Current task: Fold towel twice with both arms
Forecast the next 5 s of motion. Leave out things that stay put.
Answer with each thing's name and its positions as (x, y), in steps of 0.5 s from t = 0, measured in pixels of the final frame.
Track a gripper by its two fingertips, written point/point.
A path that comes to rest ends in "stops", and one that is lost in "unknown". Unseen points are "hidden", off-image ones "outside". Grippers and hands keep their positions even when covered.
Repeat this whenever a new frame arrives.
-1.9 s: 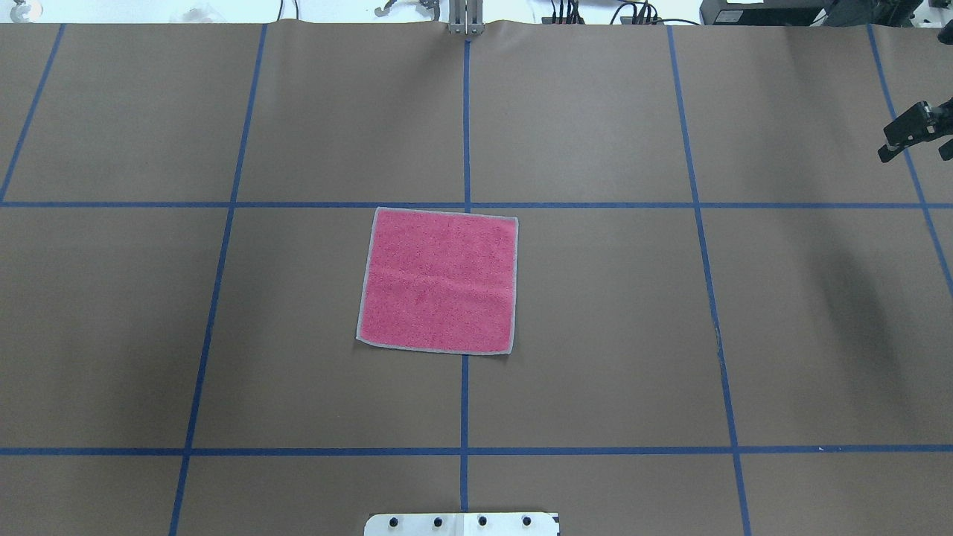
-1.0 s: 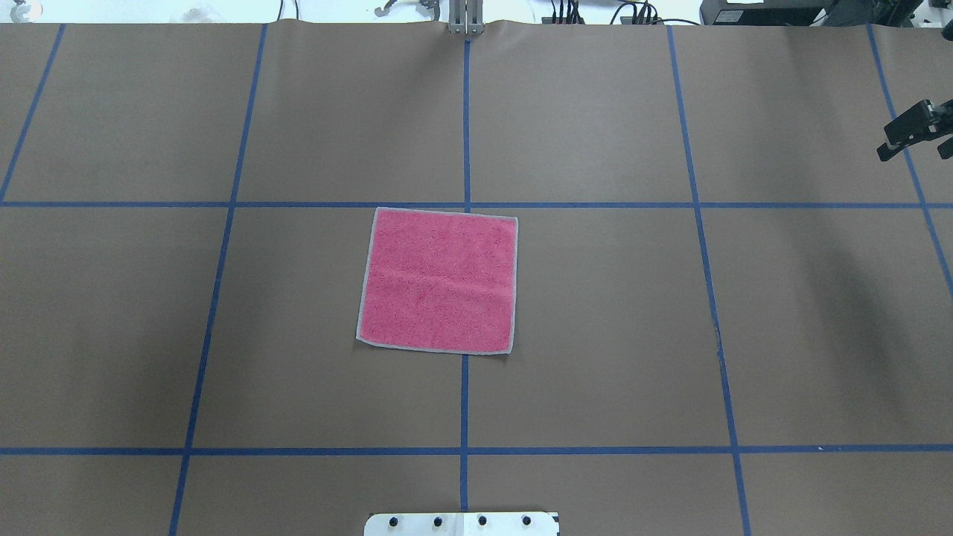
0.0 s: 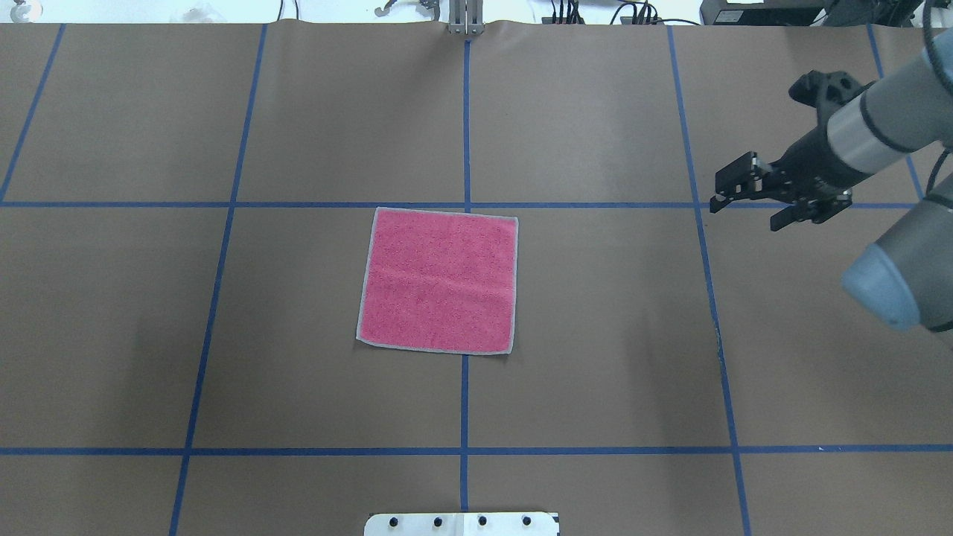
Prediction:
robot's left gripper: outside (5, 196)/(61, 182) (65, 208)/(121, 190) (118, 217)/(173, 199) (130, 221)/(184, 201) (131, 221)/(186, 202) stops
robot's right gripper: (713, 209)/(768, 225) (578, 278)/(631, 307) (503, 315)/(549, 348) (491, 320)/(529, 352) (493, 326)/(528, 356) (486, 329)/(516, 356) (490, 332)/(516, 356) (494, 335)/(513, 352) (496, 336)/(513, 351) (501, 340)/(509, 347) (503, 342)/(506, 345)

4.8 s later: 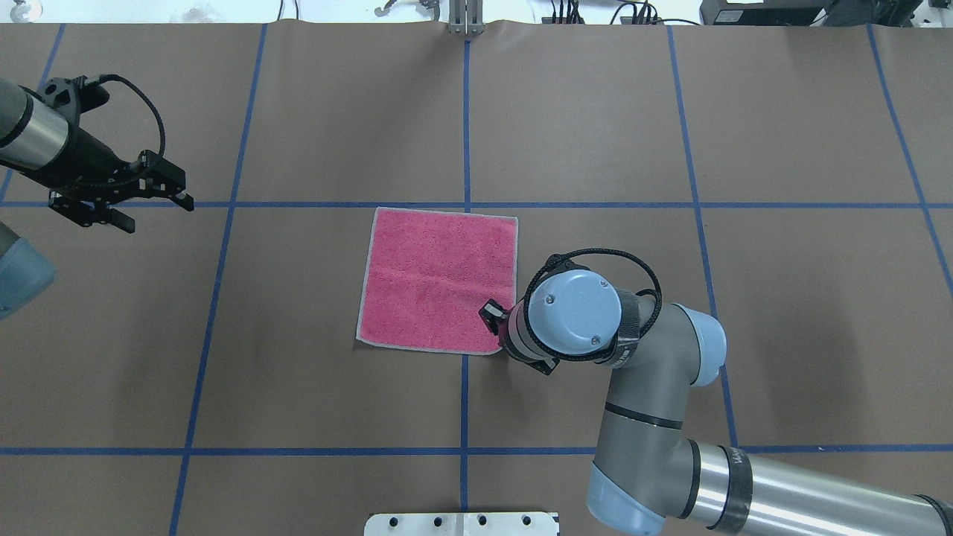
pink and grey towel: (439, 281) (439, 281) (443, 284) (449, 287) (454, 291) stops
robot's left gripper: (135, 227)/(190, 208) (136, 227)/(190, 207) (160, 230)/(215, 209) (232, 244)/(285, 219) (311, 298)/(361, 269) (344, 345)/(387, 319) (360, 361)/(387, 344) (371, 365)/(387, 355) (375, 366)/(385, 360) (381, 365)/(381, 365) (390, 354)/(390, 354)
robot's right gripper: (502, 341)/(507, 345) (506, 344)/(506, 344) (514, 346)/(514, 346) (526, 345)/(526, 345) stops

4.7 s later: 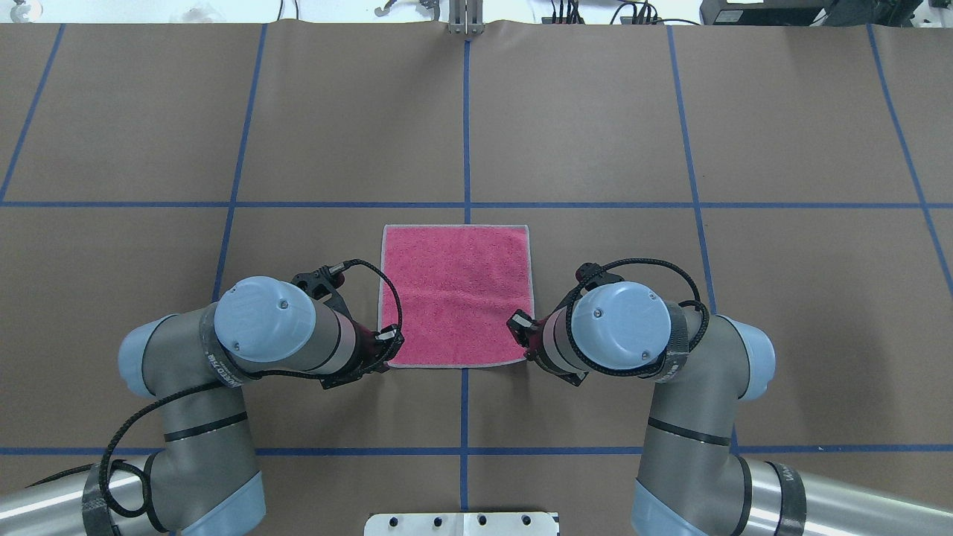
pink and grey towel: (456, 296) (457, 292) (456, 273) (454, 267) (453, 260) stops
robot's left gripper: (384, 365)/(384, 365) (391, 331)/(391, 331) (391, 276)/(391, 276) (385, 251)/(385, 251) (380, 242)/(380, 242) (383, 238)/(383, 238) (383, 238)/(383, 238) (381, 231)/(381, 230) (365, 230)/(392, 208) (360, 225)/(391, 198) (358, 222)/(389, 195)
robot's right gripper: (529, 353)/(529, 353) (531, 331)/(531, 332) (529, 286)/(529, 286) (525, 261)/(525, 261) (519, 250)/(519, 250) (520, 238)/(520, 239) (519, 233)/(519, 233) (518, 221)/(529, 233) (508, 204)/(542, 242) (504, 228)/(539, 270) (508, 272)/(532, 302)

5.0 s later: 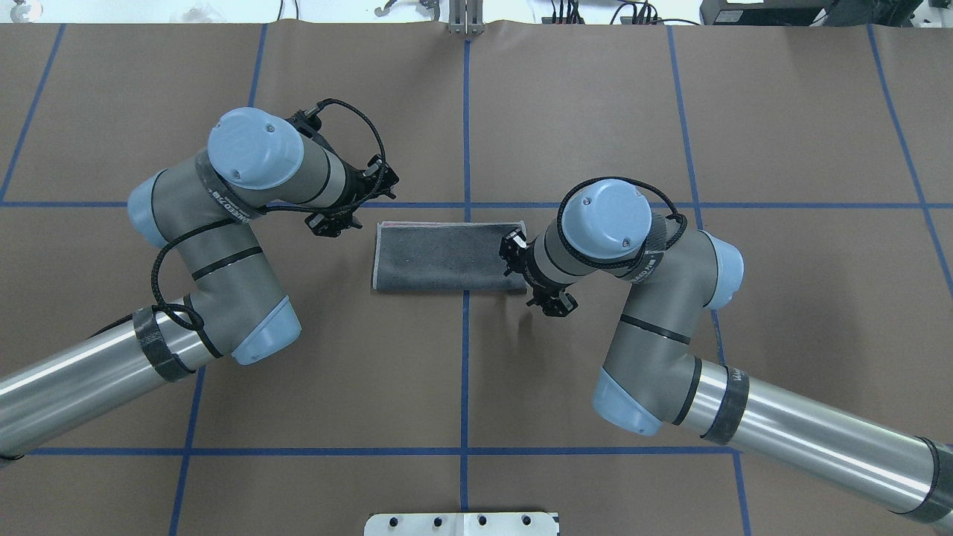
pink and grey towel: (451, 258) (451, 258) (451, 258) (451, 258) (451, 258) (449, 258) (447, 264) (446, 286) (440, 315) (435, 336) (435, 340)
robot's left gripper: (358, 222)/(389, 196) (358, 222)/(389, 195) (359, 222)/(390, 195) (359, 222)/(390, 195) (357, 223)/(388, 196) (356, 223)/(387, 196) (358, 224)/(389, 197) (366, 228)/(398, 200) (360, 234)/(392, 204) (356, 237)/(389, 207) (353, 244)/(387, 213)
robot's right gripper: (508, 270)/(532, 302) (513, 279)/(529, 302) (515, 279)/(529, 300) (518, 278)/(529, 296) (521, 285)/(522, 287) (520, 286)/(520, 286) (517, 294)/(517, 294) (500, 338)/(500, 338) (468, 377)/(468, 378) (441, 398)/(441, 398) (437, 386)/(443, 395)

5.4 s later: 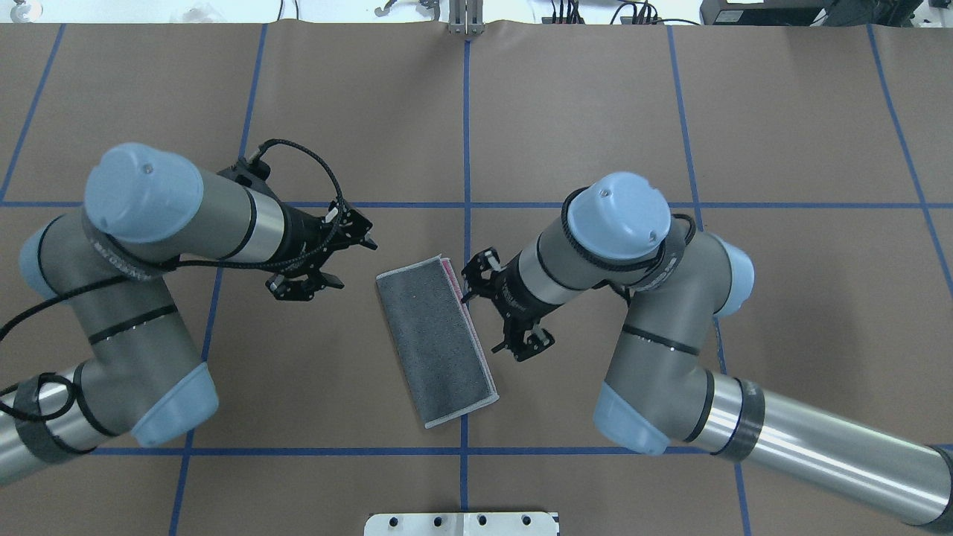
pink and grey towel: (435, 341) (435, 341) (435, 341) (435, 341) (435, 341) (435, 341) (435, 338) (435, 335) (433, 331) (426, 320) (420, 309)
robot's left gripper: (342, 281)/(373, 246) (368, 372)/(392, 341) (390, 423)/(414, 395) (407, 432)/(430, 405) (415, 431)/(437, 407) (420, 432)/(439, 411) (425, 436)/(437, 422) (431, 429)/(431, 429) (425, 404)/(425, 404) (397, 365)/(397, 365) (357, 358)/(357, 358)
robot's right gripper: (466, 307)/(492, 348) (513, 226)/(548, 275) (530, 205)/(565, 252) stops

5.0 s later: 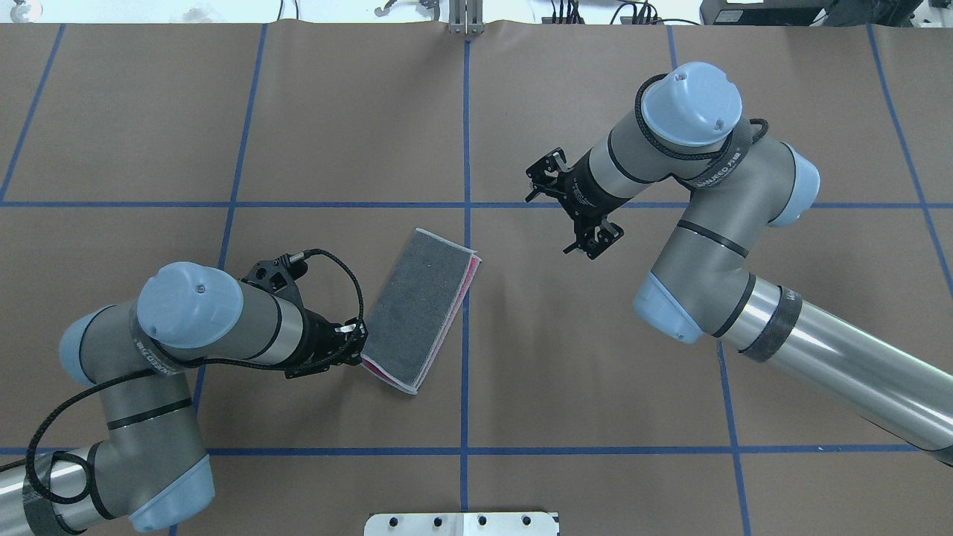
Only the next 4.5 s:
pink and grey towel: (420, 310) (425, 298) (429, 286) (434, 275) (438, 265) (441, 255) (443, 246) (445, 237) stops
robot's left gripper: (359, 358)/(359, 358) (356, 344)/(356, 344) (397, 291)/(397, 291) (436, 254)/(436, 254) (449, 231)/(449, 231) (453, 219)/(453, 219) (460, 206)/(460, 206) (470, 192)/(470, 191) (461, 192)/(493, 166) (430, 187)/(473, 150)
robot's right gripper: (531, 201)/(566, 248) (535, 195)/(570, 242) (584, 167)/(620, 212) (611, 163)/(649, 207) (614, 165)/(651, 208) (614, 165)/(651, 208) (614, 166)/(652, 208) (614, 167)/(651, 210) (611, 172)/(648, 215) (569, 173)/(606, 216)

